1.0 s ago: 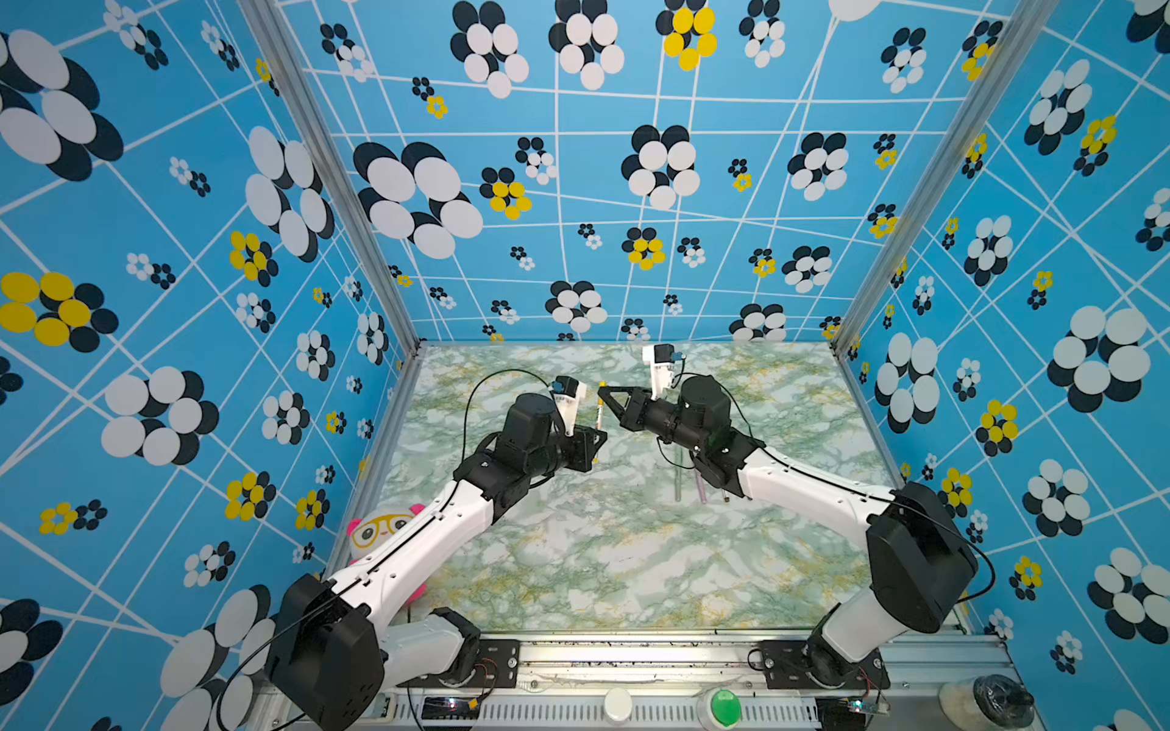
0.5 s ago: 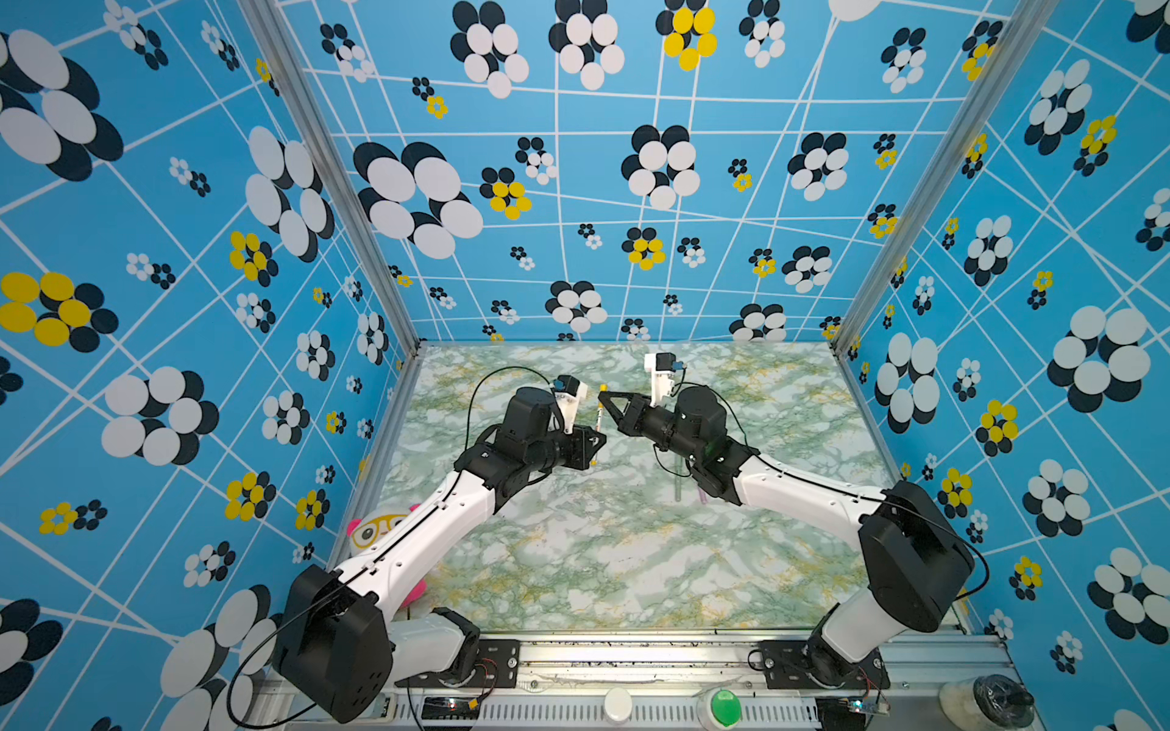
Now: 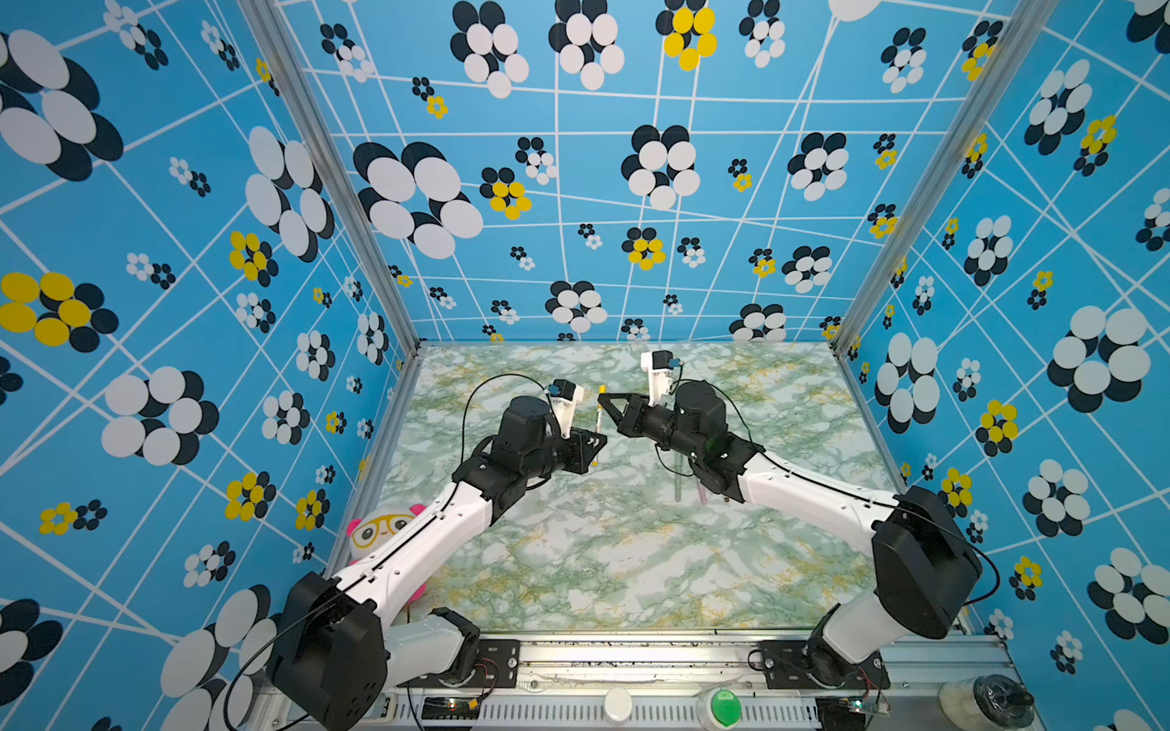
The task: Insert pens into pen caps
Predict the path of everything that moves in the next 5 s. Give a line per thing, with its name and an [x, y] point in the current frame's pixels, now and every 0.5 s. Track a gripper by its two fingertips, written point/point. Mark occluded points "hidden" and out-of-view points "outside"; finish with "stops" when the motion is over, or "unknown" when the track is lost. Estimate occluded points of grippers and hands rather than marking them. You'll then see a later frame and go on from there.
white pen with yellow end: [596, 433] [603, 438] [610, 444] [617, 447] [618, 445] [620, 444] [631, 438] [645, 473] stops
yellow pen cap: [601, 395] [607, 401] [612, 408] [617, 412] [618, 411] [620, 410] [627, 398] hidden hidden hidden hidden
robot's left gripper: [600, 436]/[605, 437] [597, 454]/[601, 454] [617, 456]/[622, 456] [624, 457]/[629, 457] [624, 457]/[629, 457] [623, 457]/[629, 457] [577, 464]/[610, 468] [554, 467]/[590, 470] [554, 468]/[590, 471] [552, 468]/[588, 470] [489, 437]/[530, 429]
robot's right gripper: [599, 400]/[601, 400] [622, 419]/[626, 418] [633, 443]/[641, 442] [625, 447]/[634, 446] [613, 438]/[620, 438] [615, 439]/[618, 439] [628, 425]/[631, 425] [641, 463]/[644, 463] [644, 471]/[647, 471] [643, 469]/[652, 470] [666, 411]/[680, 411]

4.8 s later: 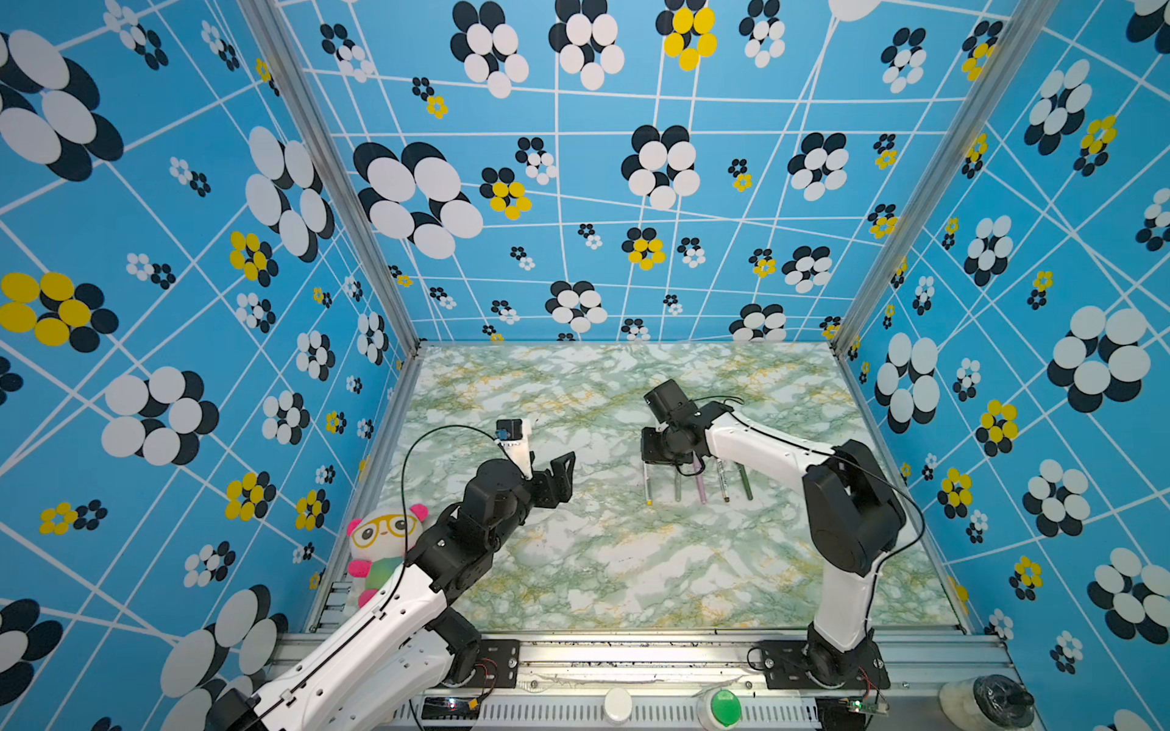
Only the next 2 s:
robot's left gripper: [535, 454]/[574, 456] [453, 462]/[494, 451] [442, 459]/[484, 450] [463, 444]/[507, 442] [467, 438]/[511, 437]
robot's right gripper: [644, 453]/[657, 454] [733, 420]/[750, 419] [782, 460]/[799, 461] [774, 448]/[791, 450] [763, 439]/[806, 444]

